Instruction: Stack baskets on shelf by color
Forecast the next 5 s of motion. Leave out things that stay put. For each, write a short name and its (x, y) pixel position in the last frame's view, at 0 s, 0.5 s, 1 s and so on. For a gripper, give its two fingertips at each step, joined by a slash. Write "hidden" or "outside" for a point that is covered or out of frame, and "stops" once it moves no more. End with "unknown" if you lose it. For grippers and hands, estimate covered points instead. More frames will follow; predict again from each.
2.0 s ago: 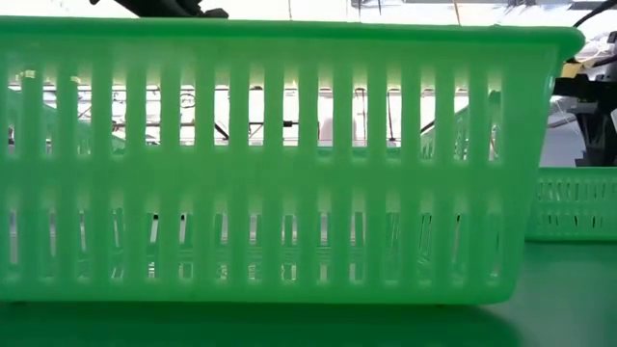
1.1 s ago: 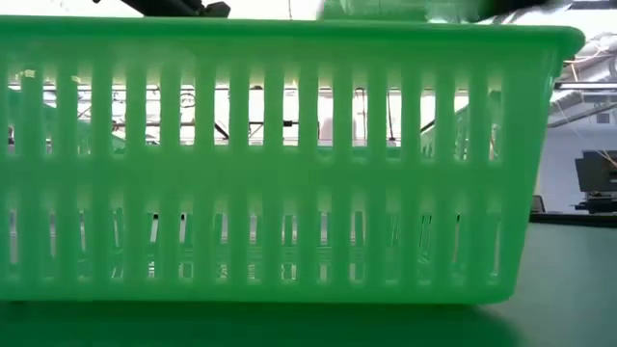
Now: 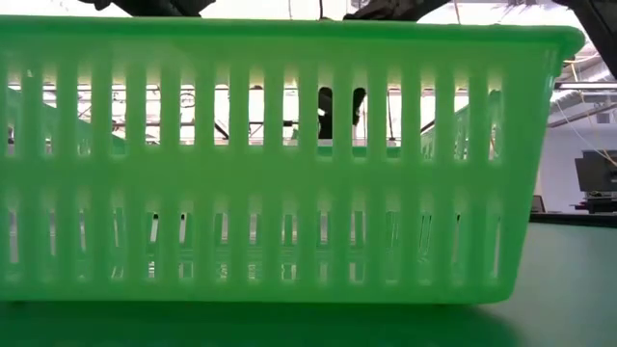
green slotted plastic basket: (270, 162) (270, 162) (270, 162) (270, 162) (270, 162) (270, 162) (270, 163) (279, 164) (300, 164) (308, 164) (363, 133)
left gripper: (222, 54)/(229, 44) (222, 54)/(229, 44) (222, 54)/(229, 44) (222, 54)/(229, 44) (222, 54)/(229, 44) (222, 54)/(229, 44) (236, 56)/(244, 46) (231, 58)/(241, 48) outside outside outside
right gripper: (321, 162)/(327, 162) (328, 159)/(338, 159) (326, 158)/(337, 158) (330, 138)/(343, 139) (356, 89)/(371, 91) (397, 58)/(429, 62) (427, 68)/(467, 67) (431, 116)/(472, 114) outside outside outside

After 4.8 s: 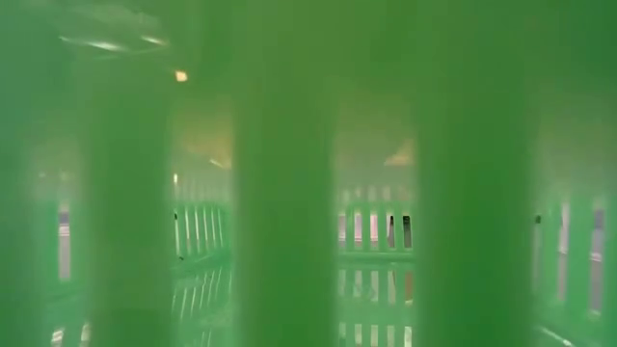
green slotted plastic basket: (308, 164) (445, 88) (371, 28) (340, 61) (337, 68) (335, 68) (326, 65) (317, 63) (316, 77) (310, 93) (311, 96)
left gripper: outside (212, 56)/(218, 42) (238, 34)/(244, 24) (297, 43)/(298, 18) (304, 61)/(308, 35) (299, 76)/(304, 55) (301, 68)/(305, 55) (305, 59)/(308, 54) (308, 72)/(311, 67) (299, 88)/(303, 83) (301, 88)/(305, 83)
right gripper: outside outside outside (372, 46)/(376, 51) (370, 42)/(374, 48) (367, 37)/(371, 43) (377, 23)/(381, 28) (380, 11)/(384, 14) (341, 18)/(347, 23) (313, 56)/(320, 63) (320, 83)/(325, 87)

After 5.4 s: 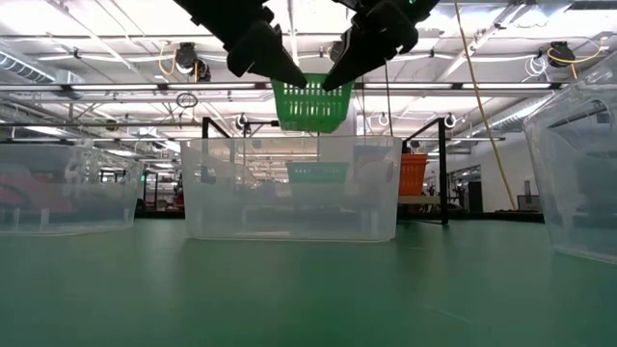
green slotted plastic basket: (312, 101) (324, 120) (325, 133) (325, 145) (325, 154) (325, 161) (326, 166) stops
left gripper: (304, 88)/(307, 83) (288, 89)/(292, 85) (269, 81)/(273, 77) (254, 71)/(258, 68) (254, 72)/(257, 68) (249, 74)/(252, 71) (242, 78)/(246, 74) (217, 86)/(223, 83) (141, 106)/(153, 104) outside outside
right gripper: (322, 87)/(326, 91) (331, 108)/(335, 112) (330, 123)/(334, 127) (328, 135)/(332, 139) (328, 145)/(333, 149) (334, 141)/(339, 145) (344, 127)/(348, 131) (350, 94)/(354, 99) (345, 9)/(349, 15) outside outside

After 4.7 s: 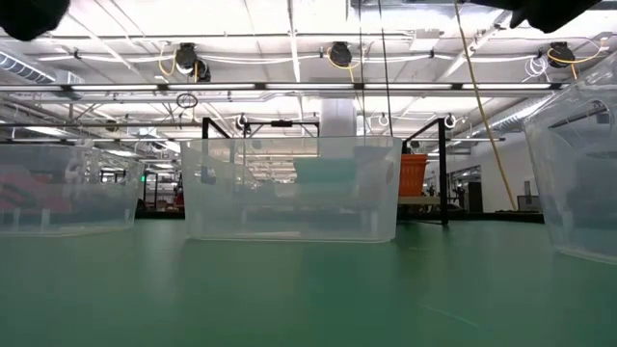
right gripper: outside outside outside outside outside outside (405, 0)/(411, 3) (391, 0)/(397, 3) (397, 1)/(403, 5) (406, 3)/(411, 8) (404, 5)/(410, 10)

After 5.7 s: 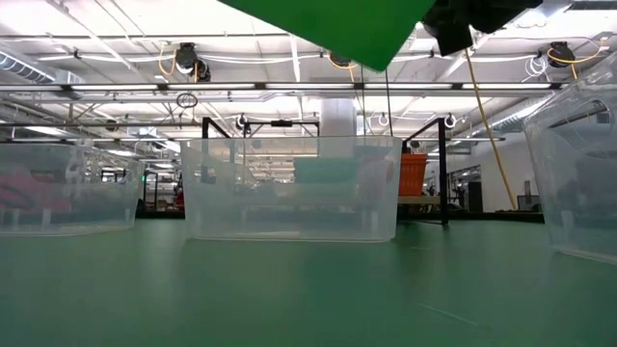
green slotted plastic basket: (339, 13) (346, 9) (352, 5) (330, 26) (304, 58) (332, 80) (336, 118) (334, 129) (336, 127) (336, 137) (332, 152)
left gripper: outside outside outside outside (202, 25)/(206, 21) outside (154, 105)/(169, 105) (160, 103)/(174, 104) (167, 103)/(181, 104) stops
right gripper: (400, 8)/(407, 13) outside outside outside (313, 46)/(318, 52) (323, 67)/(328, 71) (327, 109)/(331, 111) (325, 120)/(329, 122) (325, 117)/(329, 120) (324, 112)/(328, 115) (320, 103)/(324, 106)

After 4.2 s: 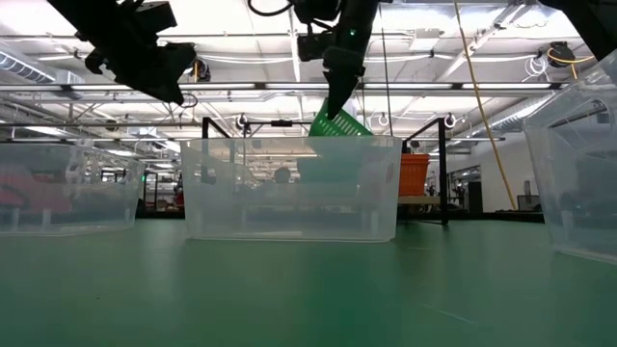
green slotted plastic basket: (338, 127) (334, 143) (330, 158) (328, 168) stops
clear plastic bin: (291, 189) (291, 189) (291, 189) (291, 189) (291, 189) (291, 189) (291, 189) (287, 170) (284, 152) (292, 178) (295, 189)
left gripper: (170, 103)/(183, 104) (169, 105)/(182, 106) (167, 107)/(180, 108) (170, 103)/(182, 102) (194, 93)/(205, 85) (252, 93)/(262, 83) (238, 105)/(254, 100) (198, 135)/(224, 130) (198, 156)/(223, 153) (223, 131)/(243, 124) (237, 119)/(252, 112)
right gripper: (327, 118)/(331, 120) (322, 109)/(327, 111) (318, 100)/(323, 102) (334, 74)/(338, 76) (384, 27)/(389, 32) (421, 22)/(424, 29) (414, 52)/(417, 58) (412, 70)/(414, 77) (411, 69)/(413, 76) stops

